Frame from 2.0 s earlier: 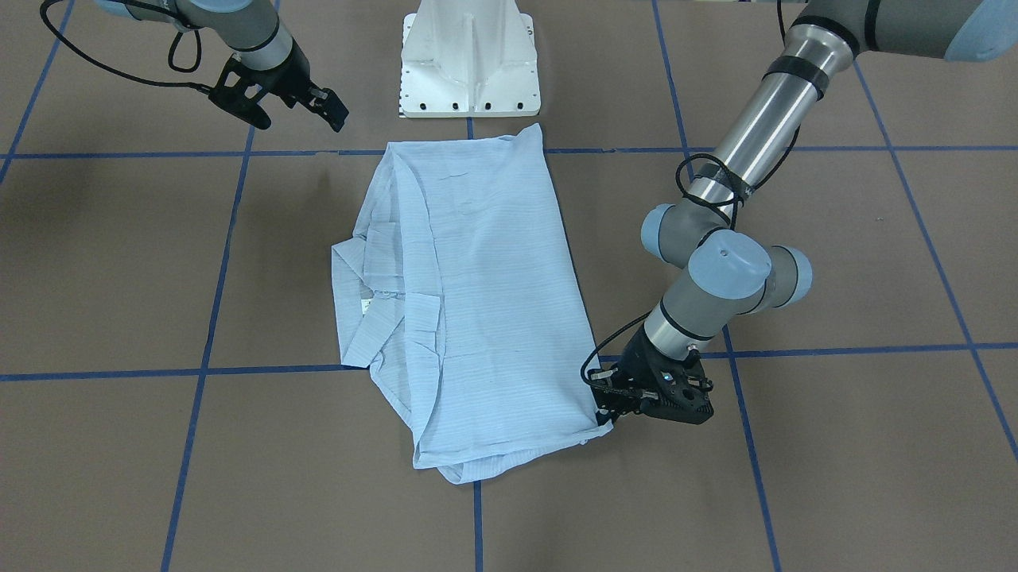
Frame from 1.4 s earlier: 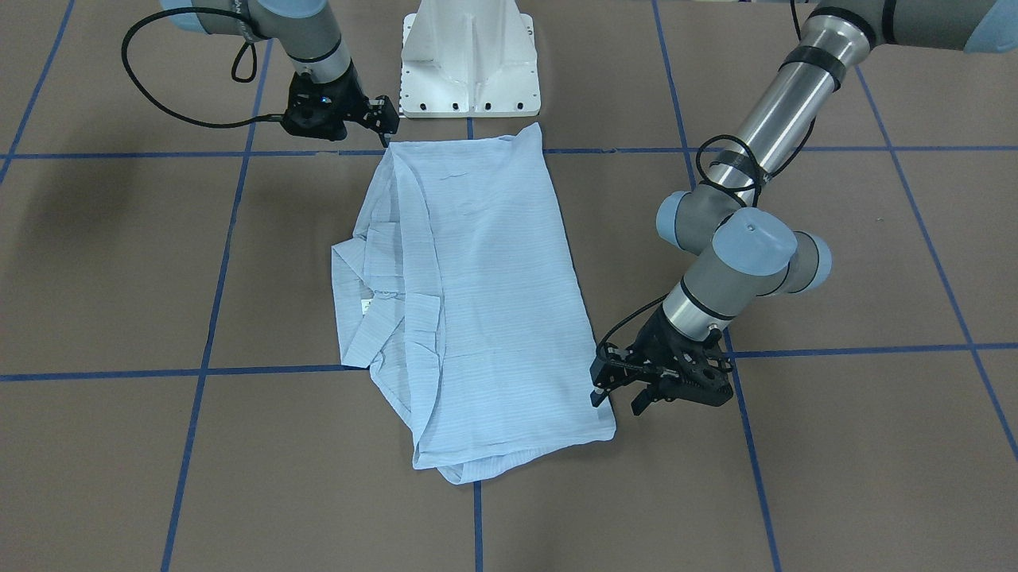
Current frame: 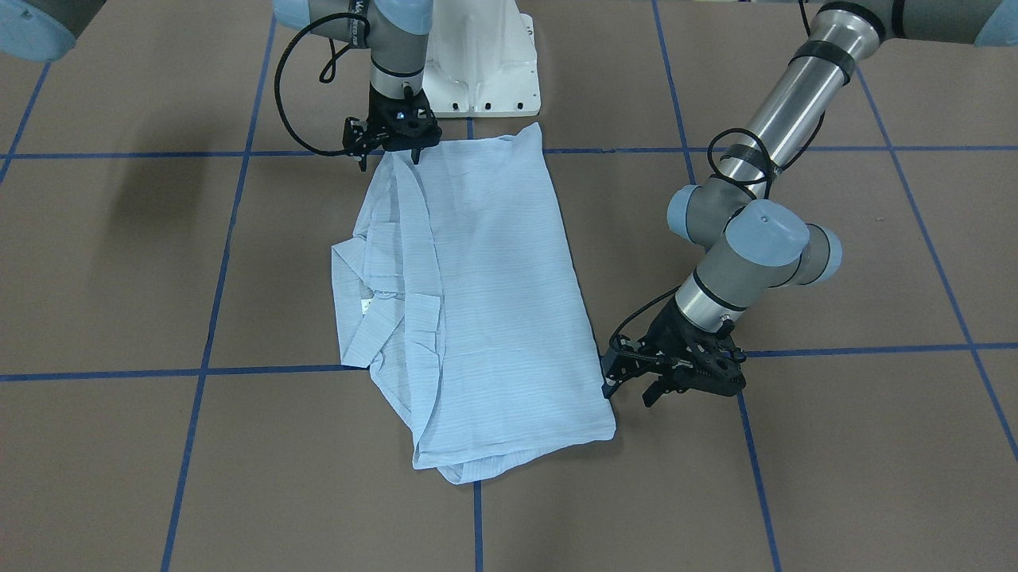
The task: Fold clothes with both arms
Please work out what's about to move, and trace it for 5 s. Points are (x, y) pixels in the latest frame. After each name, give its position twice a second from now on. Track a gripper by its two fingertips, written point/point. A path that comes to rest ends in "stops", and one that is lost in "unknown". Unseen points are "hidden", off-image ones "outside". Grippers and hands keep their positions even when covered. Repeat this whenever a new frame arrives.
robot's left gripper: (643, 404)/(605, 396) (643, 404)/(605, 396) (642, 404)/(604, 395) (641, 403)/(603, 395) (640, 403)/(602, 395) (636, 397)/(598, 388) (637, 391)/(599, 380) (642, 387)/(604, 377) (644, 388)/(606, 377) (652, 380)/(615, 370) (653, 335)/(620, 327)
robot's right gripper: (413, 163)/(365, 170) (397, 172)/(348, 176) (353, 174)/(301, 175) (343, 155)/(289, 151) (387, 154)/(341, 137) (413, 158)/(382, 133) (405, 169)/(392, 143) (404, 169)/(392, 144) (405, 167)/(393, 145) (400, 161)/(399, 158) (401, 160)/(401, 159)

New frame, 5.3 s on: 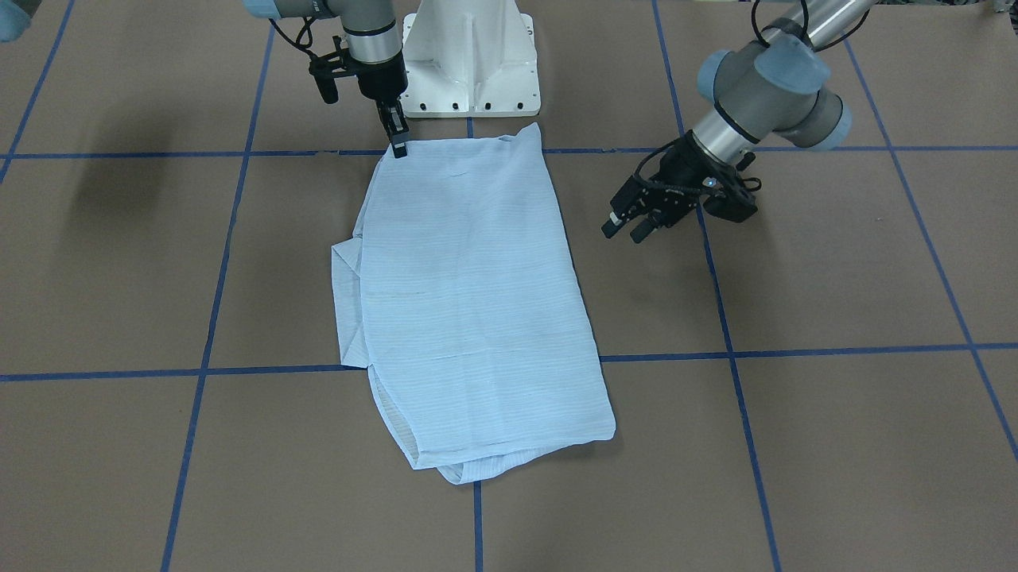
light blue shirt: (474, 308) (474, 308) (474, 308) (474, 308) (474, 308) (474, 308) (470, 305) (469, 308) (476, 333) (482, 358) (480, 362)
robot's left gripper: (631, 245)/(604, 239) (581, 155)/(555, 158) (542, 121)/(516, 126) (541, 129)/(516, 135) (536, 134)/(518, 138) (522, 130)/(522, 130) (505, 96)/(505, 96) (514, 168)/(514, 168) (554, 286)/(553, 286) (573, 367)/(573, 367) (593, 406)/(593, 406)
robot's right gripper: (401, 158)/(401, 157) (401, 157)/(401, 157) (400, 157)/(400, 157) (399, 157)/(399, 157) (398, 157)/(398, 157) (399, 155)/(399, 154) (379, 144)/(379, 144) (364, 186)/(364, 186) (389, 314)/(389, 314) (413, 406)/(413, 406) (403, 440)/(402, 439)

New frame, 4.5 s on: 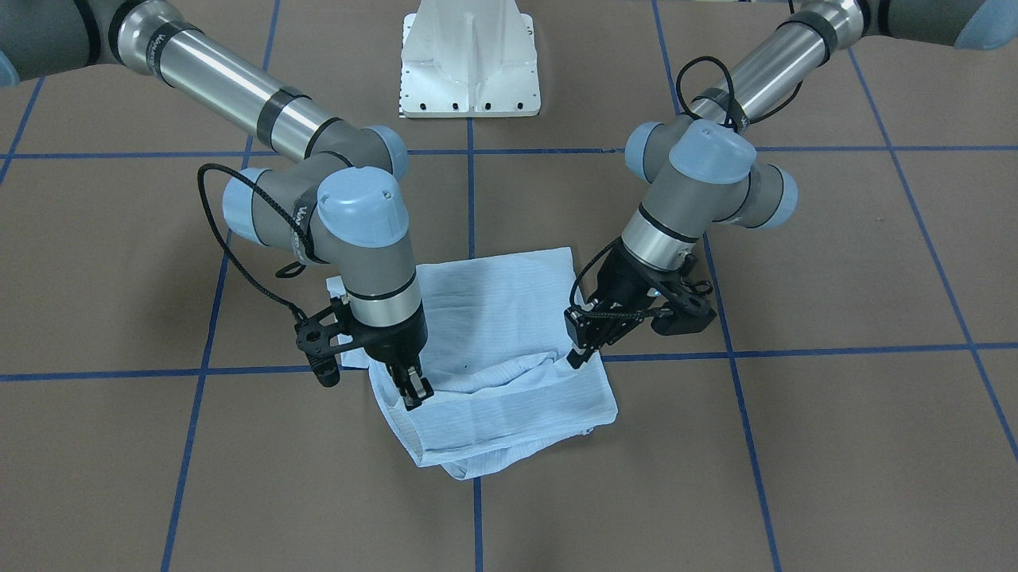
robot's left gripper: (573, 366)/(573, 366) (593, 406)/(593, 406) (598, 411)/(597, 411) (612, 417)/(601, 418) (710, 432)/(665, 430) (943, 458)/(874, 439) outside outside outside outside outside
robot's right gripper: (413, 406)/(413, 405) (402, 440)/(402, 439) (415, 452)/(414, 450) (421, 468)/(401, 440) (303, 492)/(266, 450) (45, 472)/outside outside outside outside outside outside

